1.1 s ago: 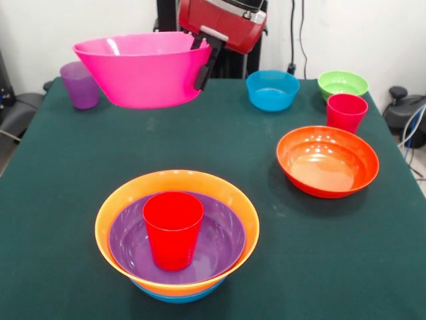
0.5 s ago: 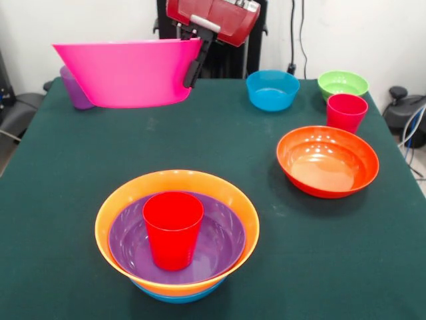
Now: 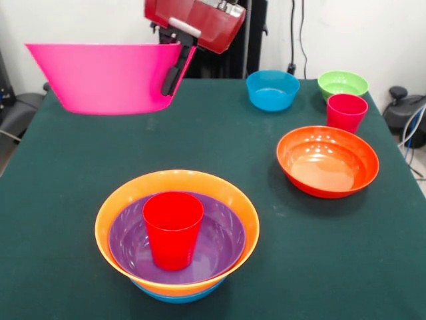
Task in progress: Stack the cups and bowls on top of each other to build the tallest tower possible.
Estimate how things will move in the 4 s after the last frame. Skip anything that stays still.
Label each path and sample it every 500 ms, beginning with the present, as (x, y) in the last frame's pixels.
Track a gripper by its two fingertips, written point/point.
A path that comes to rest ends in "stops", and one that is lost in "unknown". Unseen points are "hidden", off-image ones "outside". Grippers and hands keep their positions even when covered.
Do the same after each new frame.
large pink bowl: (112, 77) (91, 94) (94, 131) (128, 173) (177, 183) (210, 170) (191, 167) (142, 167) (102, 178)
gripper: (163, 91)/(162, 91) (146, 117)/(144, 116) (150, 168)/(149, 167) (193, 222)/(192, 221) (245, 234)/(244, 233) (281, 214)/(280, 213) (268, 211)/(266, 211) (226, 215)/(224, 214) (182, 229)/(180, 228)

